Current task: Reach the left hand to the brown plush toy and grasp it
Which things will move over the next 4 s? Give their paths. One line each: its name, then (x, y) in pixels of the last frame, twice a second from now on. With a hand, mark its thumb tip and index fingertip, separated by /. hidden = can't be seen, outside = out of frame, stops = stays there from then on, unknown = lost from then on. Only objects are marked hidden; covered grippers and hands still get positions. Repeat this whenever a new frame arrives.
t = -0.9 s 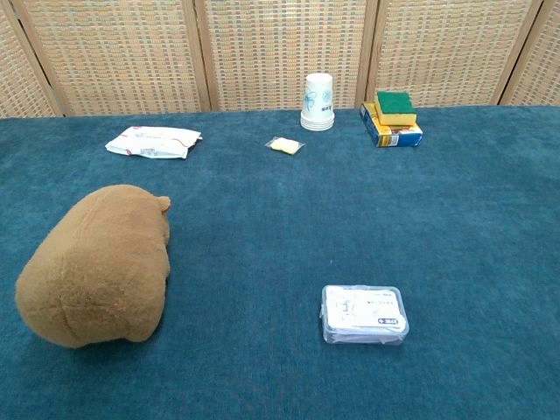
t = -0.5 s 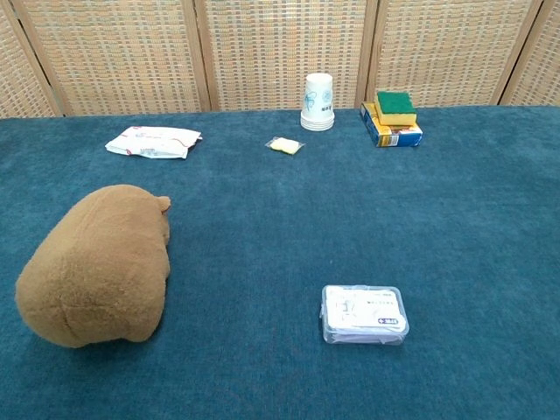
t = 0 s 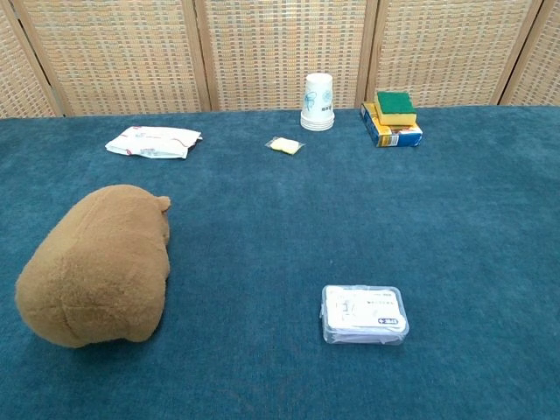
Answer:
black five-fingered robot hand: outside outside outside (22, 168)/(39, 157) (55, 190)/(66, 184) (80, 203)/(89, 196) (89, 206)/(99, 197) (95, 208)/(106, 198) (95, 208)/(105, 198)

